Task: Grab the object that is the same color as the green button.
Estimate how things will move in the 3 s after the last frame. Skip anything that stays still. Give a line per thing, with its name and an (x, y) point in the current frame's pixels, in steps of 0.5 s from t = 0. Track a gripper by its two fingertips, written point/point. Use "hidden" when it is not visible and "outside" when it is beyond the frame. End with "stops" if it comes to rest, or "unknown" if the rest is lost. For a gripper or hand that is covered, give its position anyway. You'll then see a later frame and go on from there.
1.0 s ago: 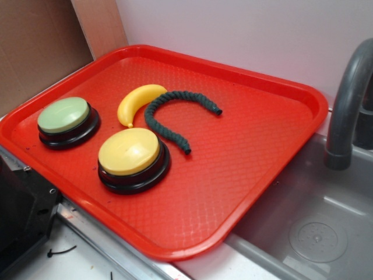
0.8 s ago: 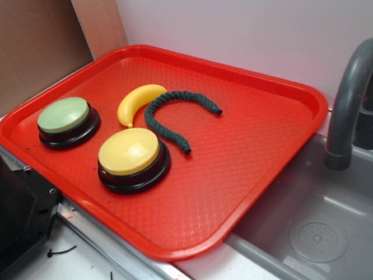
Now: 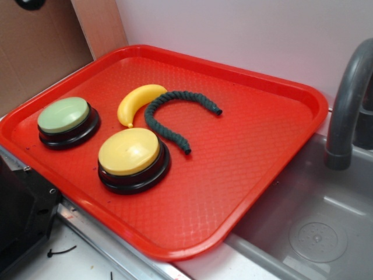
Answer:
robot's right gripper: outside/(46, 4) (105, 11)/(113, 32) (155, 59)/(165, 81) (170, 89)/(180, 113) (180, 94)/(187, 111) (185, 99)/(188, 106) (171, 63)/(176, 69)

